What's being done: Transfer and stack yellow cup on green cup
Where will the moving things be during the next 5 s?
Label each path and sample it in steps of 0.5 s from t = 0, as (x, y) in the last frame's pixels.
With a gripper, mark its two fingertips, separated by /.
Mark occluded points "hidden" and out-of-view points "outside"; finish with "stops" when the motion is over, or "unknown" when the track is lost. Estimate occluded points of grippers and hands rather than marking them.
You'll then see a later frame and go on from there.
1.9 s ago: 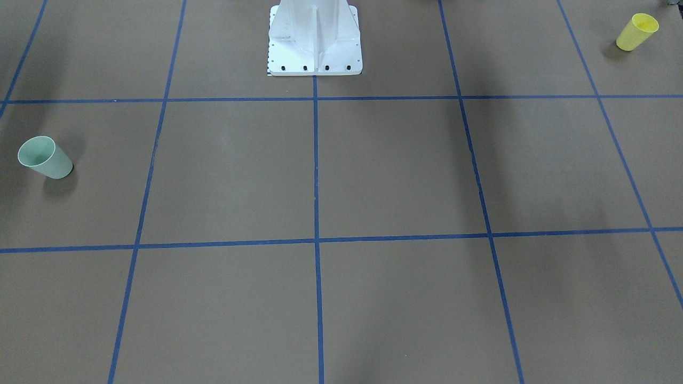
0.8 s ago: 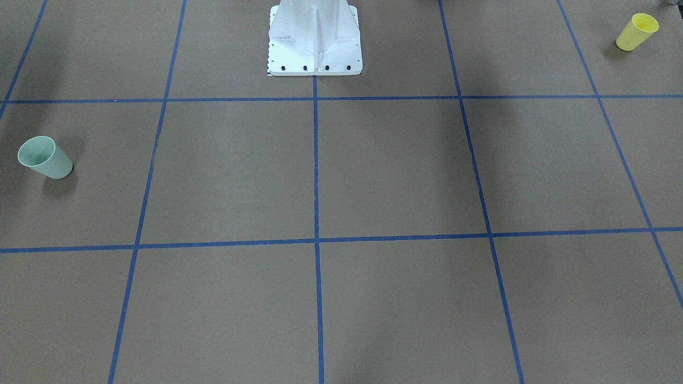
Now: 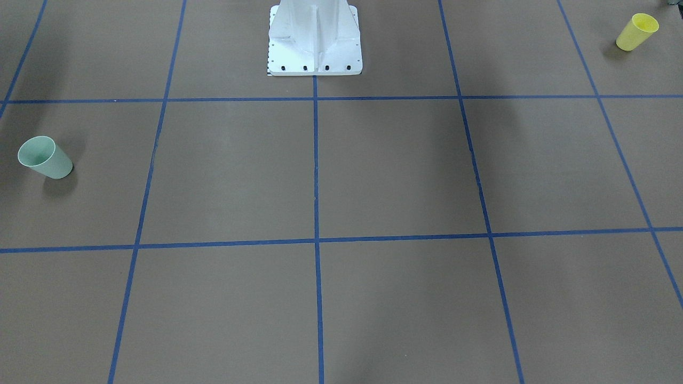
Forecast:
robot's left gripper: outside outside outside outside outside outside outside outside (674, 11)/outside (650, 25)/(678, 41) (630, 26)/(657, 40)

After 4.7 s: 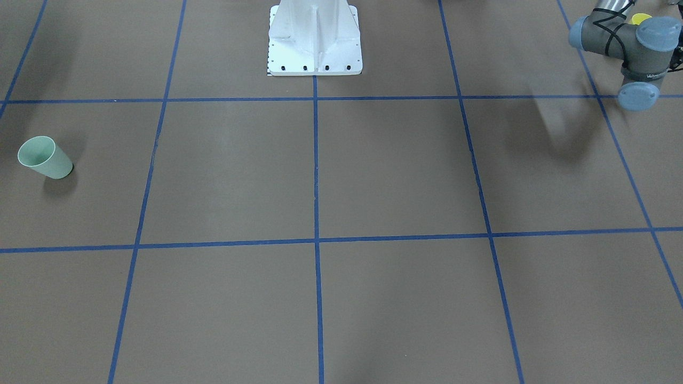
robot's left gripper: (640, 26)/(668, 41) (623, 27)/(651, 41) (622, 29)/(649, 42) (621, 29)/(647, 40) (620, 27)/(646, 38) (621, 27)/(647, 37) (622, 26)/(648, 35) (626, 25)/(645, 33) (640, 10)/(658, 18) outside outside

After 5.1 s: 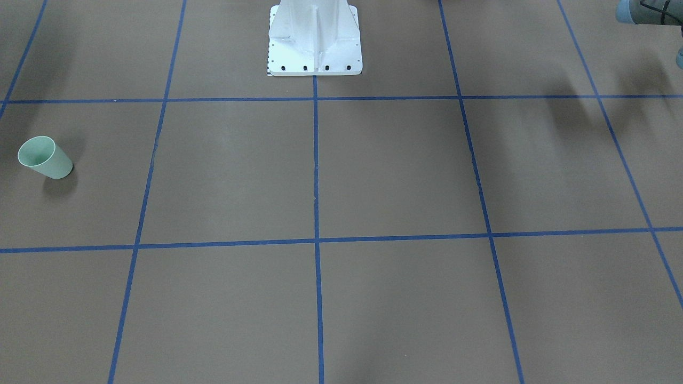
yellow cup: hidden hidden hidden hidden hidden hidden hidden hidden (549, 166) (438, 129) (347, 94)
robot's left gripper: outside outside outside outside outside outside outside outside (634, 205)/(586, 186) (428, 153)/(402, 128) (335, 108)/(321, 81)
robot's right gripper: outside outside outside outside outside outside outside outside outside outside (56, 147)/(20, 175)

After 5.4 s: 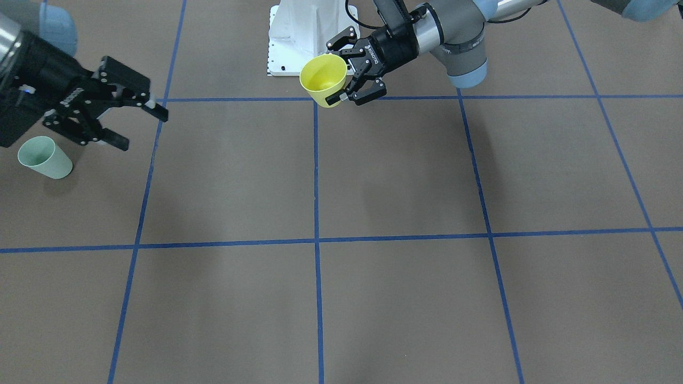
yellow cup: (323, 80) (321, 82) (320, 83) (319, 84) (319, 84) (319, 84) (319, 82) (318, 80) (317, 82) (315, 83) (294, 97)
robot's right gripper: (194, 118)/(161, 143) (294, 100)/(252, 119) (319, 92)/(276, 111) (314, 83)/(271, 104) (318, 78)/(276, 98) (320, 80)/(281, 99) (319, 83)/(288, 98) (319, 81)/(290, 96) (315, 82)/(302, 89) (310, 84)/(306, 86) (288, 101)/(286, 102)

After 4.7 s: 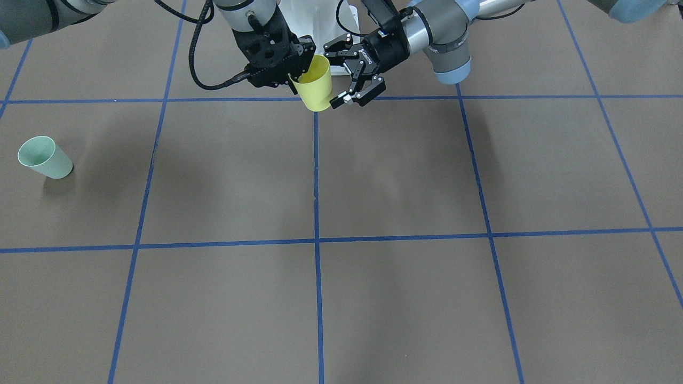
yellow cup: (314, 83) (279, 108) (245, 129) (213, 144) (180, 151) (147, 157) (109, 155) (67, 144) (41, 136) (30, 130) (29, 134)
robot's left gripper: (331, 107)/(312, 77) (331, 109)/(312, 79) (343, 126)/(320, 99) (370, 151)/(341, 127) (410, 186)/(376, 167) (489, 223)/(450, 207) (596, 220)/(551, 205) outside/(647, 179) outside/(680, 155) outside/(682, 142) outside/(682, 140)
robot's right gripper: (303, 90)/(301, 91) (272, 113)/(270, 114) (225, 139)/(223, 139) (193, 153)/(190, 153) (157, 163)/(155, 164) (114, 167)/(111, 168) (76, 162)/(74, 163) (49, 153)/(47, 154) (23, 145)/(20, 146) (17, 136)/(14, 136) (17, 144)/(16, 145)

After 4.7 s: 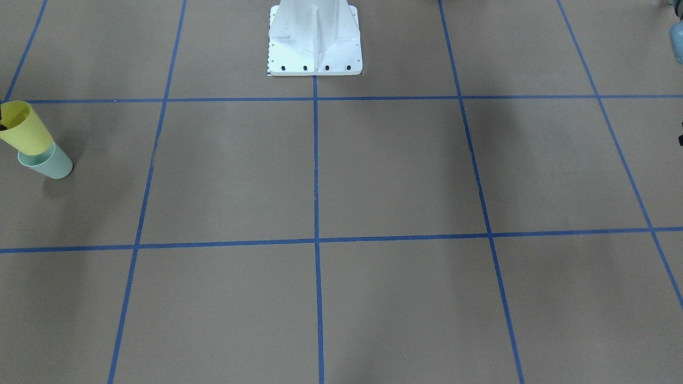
yellow cup: (26, 128) (32, 139) (38, 150) stops
robot's left gripper: outside/(682, 141) outside/(679, 137) outside/(677, 135) outside/(677, 135) outside/(675, 132) outside/(678, 130) outside outside outside stops
robot's right gripper: (16, 141)/(14, 141) (17, 142)/(15, 143) (19, 141)/(14, 143) (22, 139)/outside outside outside stops

